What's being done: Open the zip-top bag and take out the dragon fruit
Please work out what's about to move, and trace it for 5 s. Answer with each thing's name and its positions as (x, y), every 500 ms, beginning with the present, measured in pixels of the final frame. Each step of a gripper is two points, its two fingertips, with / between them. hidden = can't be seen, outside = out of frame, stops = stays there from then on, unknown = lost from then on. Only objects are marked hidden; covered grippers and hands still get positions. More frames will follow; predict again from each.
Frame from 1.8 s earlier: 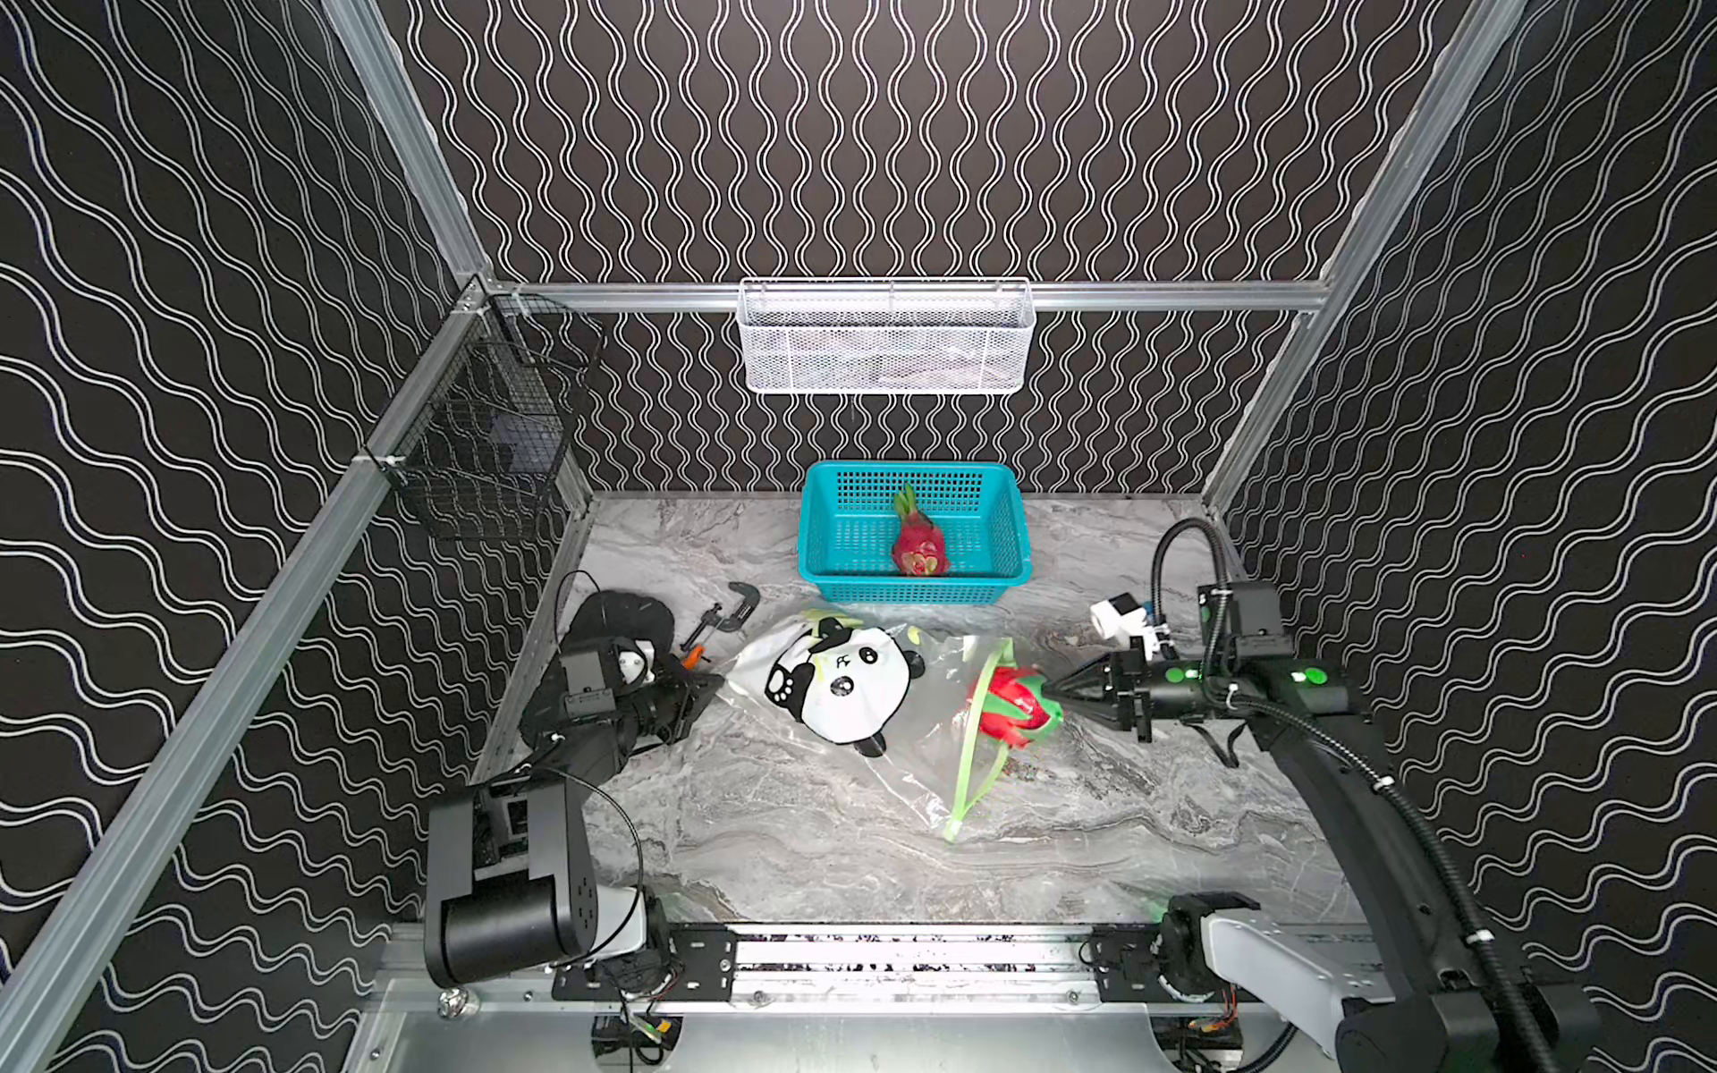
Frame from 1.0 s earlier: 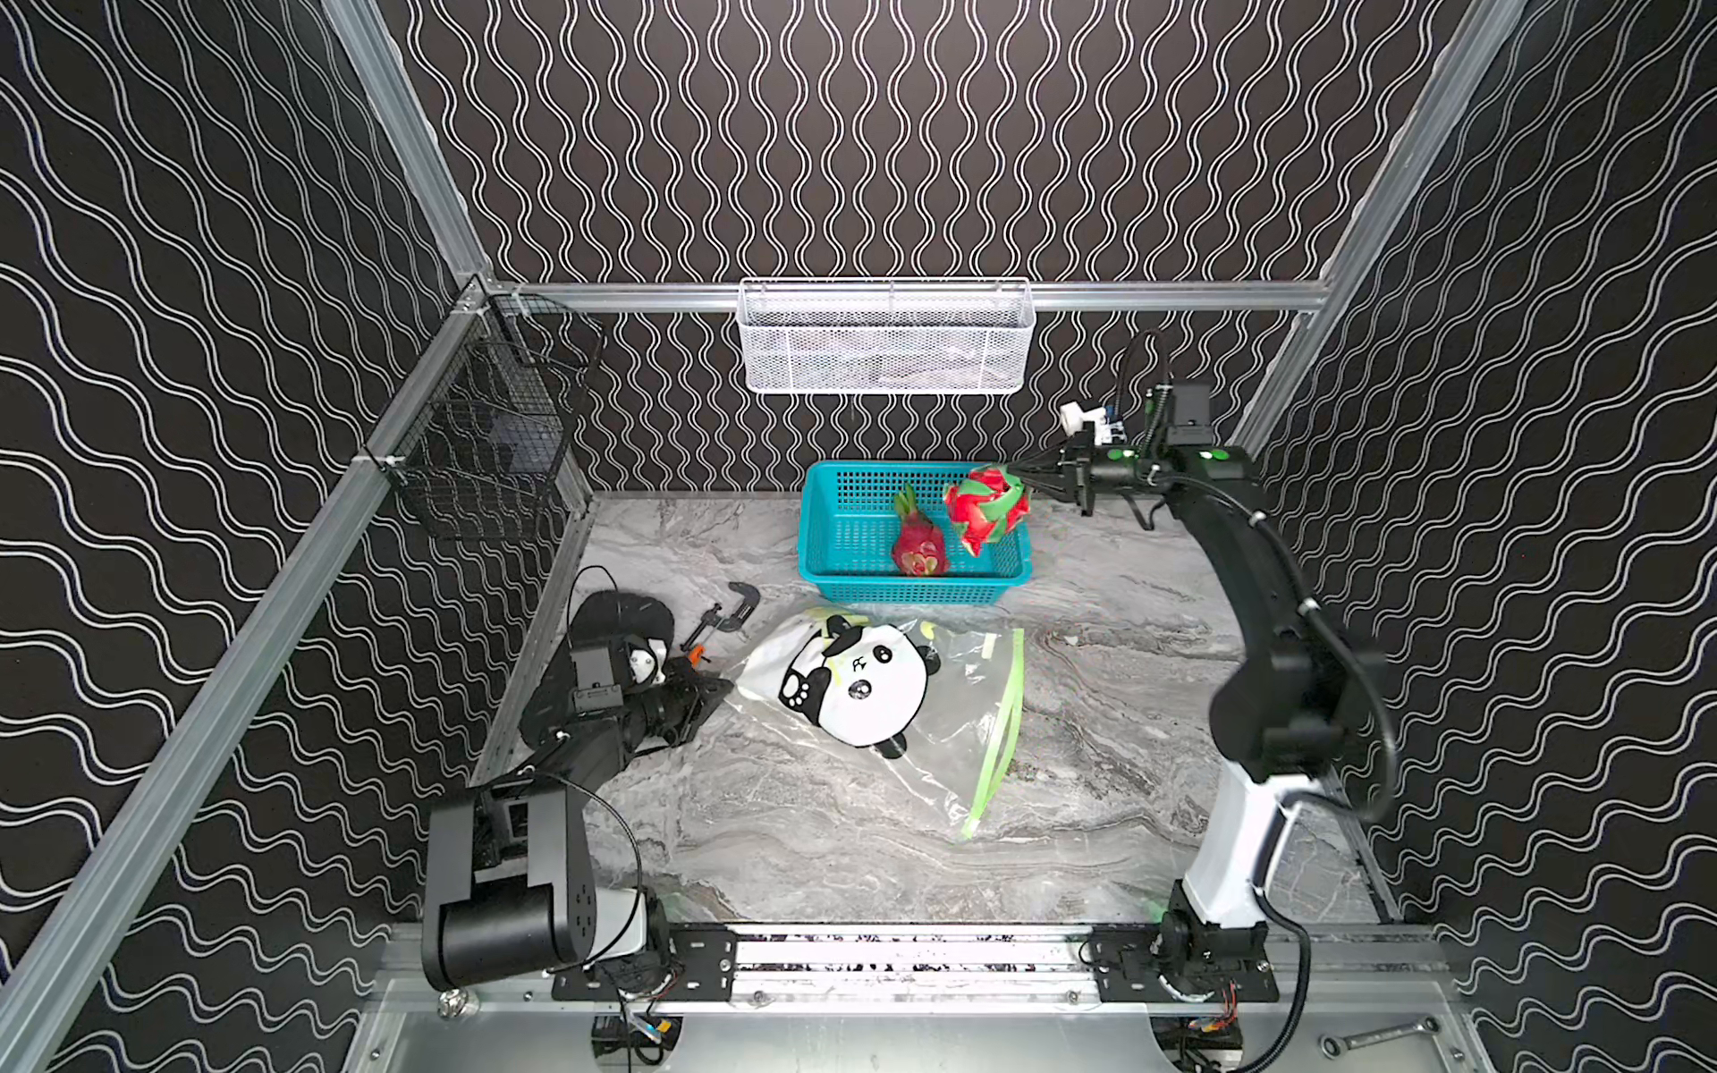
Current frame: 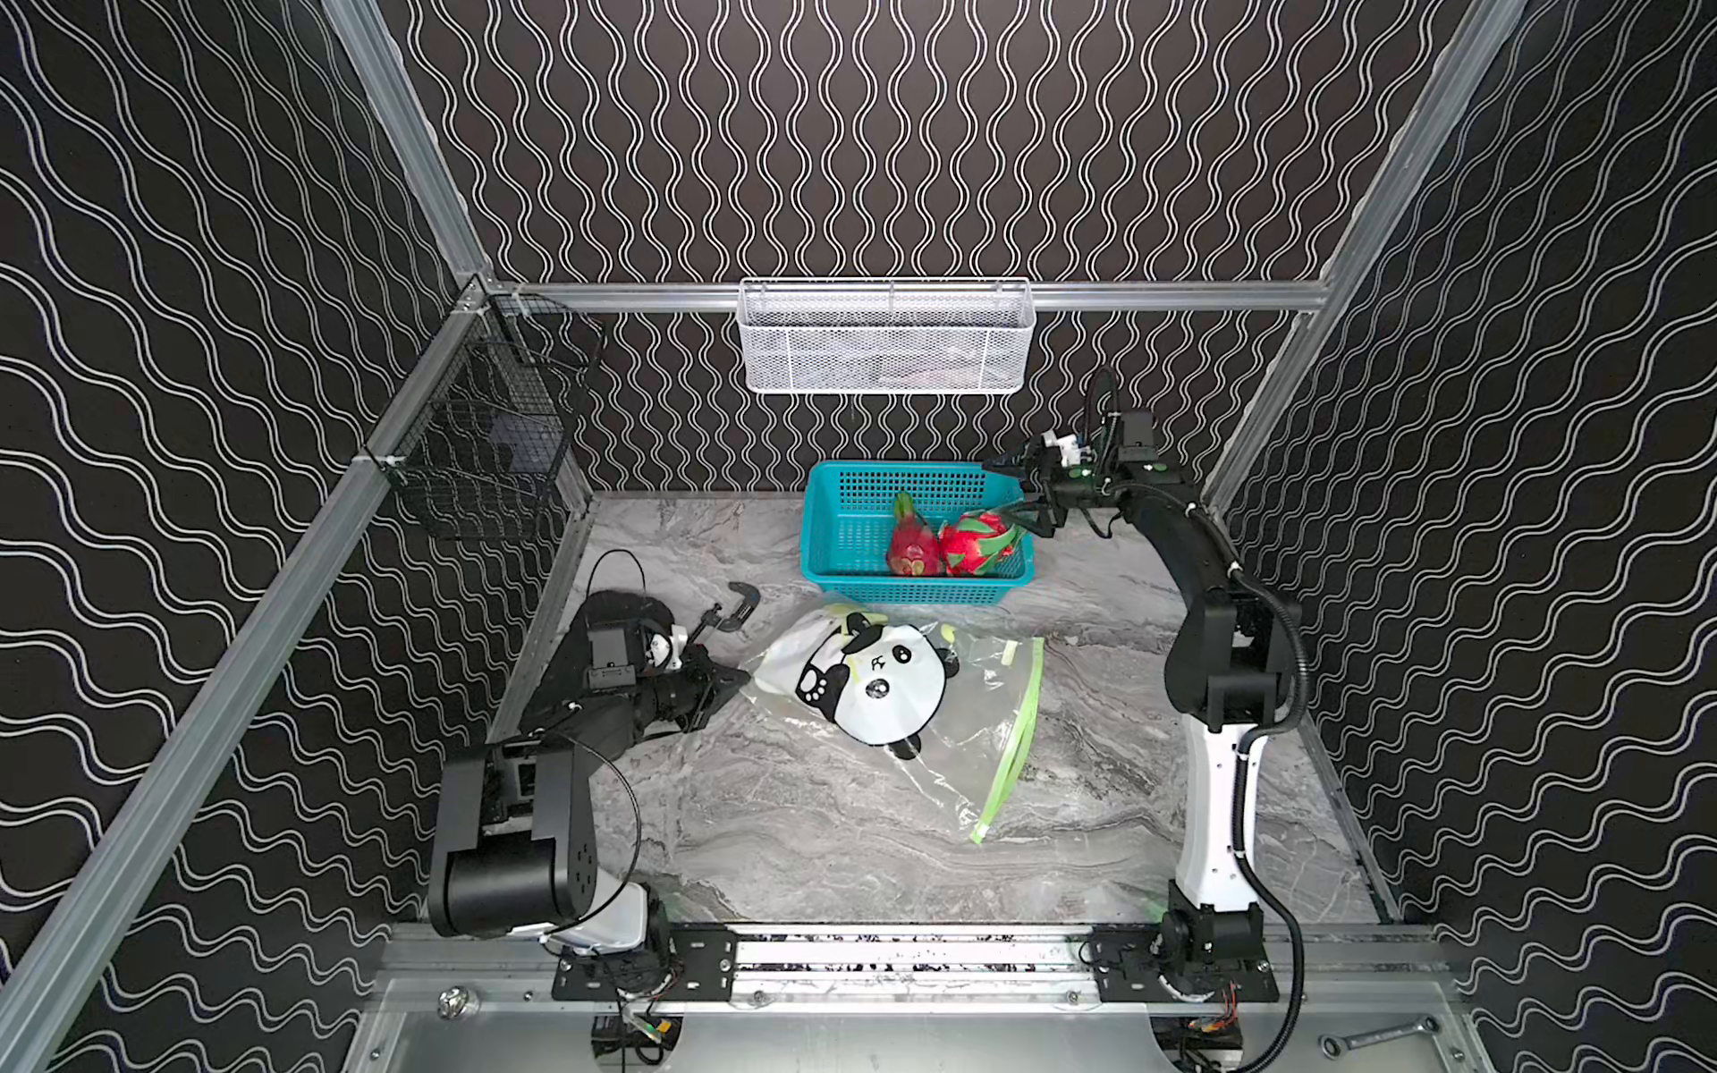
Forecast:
clear zip-top bag with panda print: (912, 705) (914, 705) (917, 705) (915, 697) (903, 674) (893, 654) (891, 652) (888, 651) (888, 649) (888, 649) (869, 660)
large pink dragon fruit with long leaves: hidden hidden hidden hidden hidden hidden hidden hidden hidden (936, 657) (1017, 646)
left gripper: (751, 673)/(751, 679) (751, 671)/(751, 676) (753, 671)/(753, 676) (756, 677)/(756, 682) (760, 681)/(760, 686) (762, 683)/(762, 689) (762, 679)/(762, 685) (759, 674)/(759, 679) (747, 674)/(747, 679) (730, 681)/(730, 687) (716, 692)/(716, 697)
right gripper: (985, 467)/(1001, 515) (1105, 476)/(1133, 528) (1089, 668)/(1114, 709) (1031, 718)/(1040, 749) (962, 677)/(969, 707) (905, 638)/(911, 671) (898, 640)/(904, 668) (903, 641)/(907, 661) (934, 640)/(937, 653) (976, 636)/(979, 649) (1060, 614)/(1062, 628)

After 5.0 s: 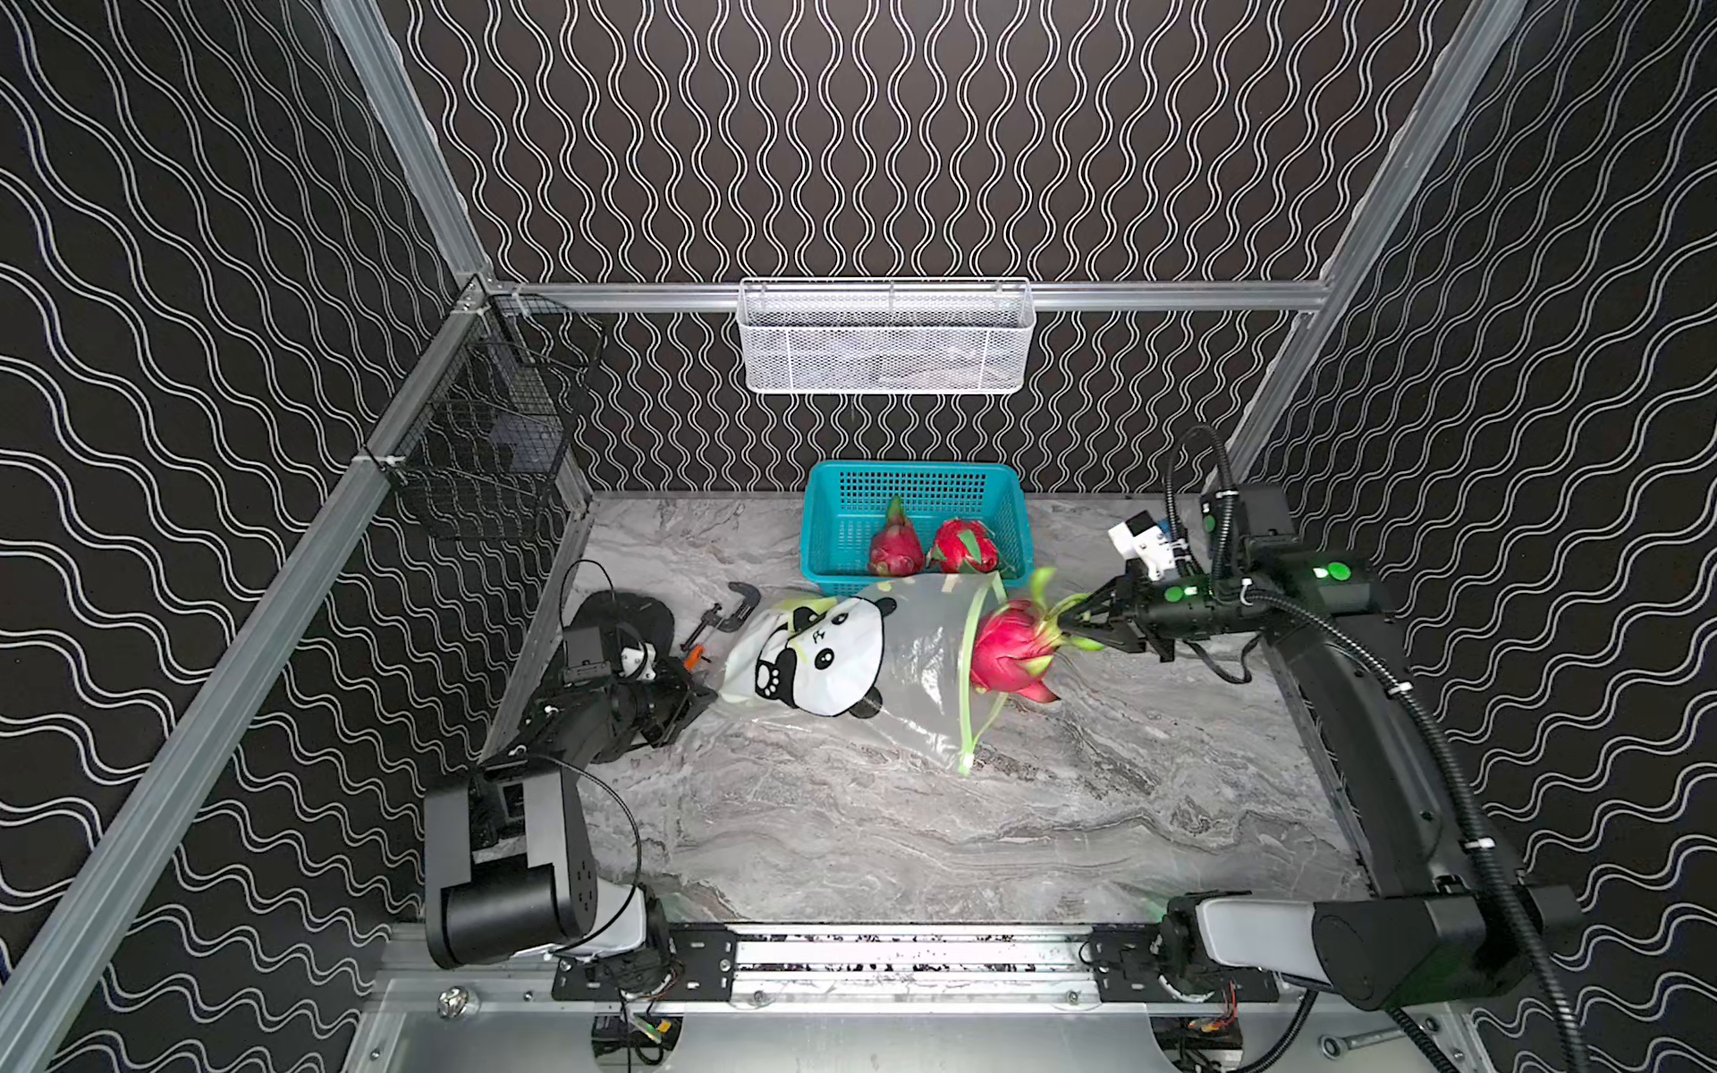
clear zip-top bag with panda print: (869, 660) (889, 716) (952, 778) (909, 719) (907, 719) (907, 719) (907, 719) (907, 719) (908, 718) (914, 716) (923, 716)
large pink dragon fruit with long leaves: (1017, 646) (1068, 577) (1011, 499) (934, 494) (918, 502) (886, 500) stops
left gripper: (716, 692)/(716, 697) (723, 712)/(721, 718) (786, 727)/(783, 732) (743, 679)/(743, 687) (724, 614)/(748, 652) (715, 604)/(734, 641) (703, 615)/(718, 657) (694, 628)/(708, 667) (707, 643)/(719, 679) (726, 652)/(731, 690) (732, 653)/(735, 692)
right gripper: (1060, 614)/(1062, 628) (1075, 529)/(1080, 541) (1003, 451)/(1006, 461) (936, 440)/(939, 451) (947, 418)/(950, 456) (1013, 473)/(1040, 500) (1055, 563)/(1082, 599) (1081, 595)/(1090, 640) (1101, 627)/(1104, 667) (1094, 633)/(1097, 677) (1091, 635)/(1096, 681)

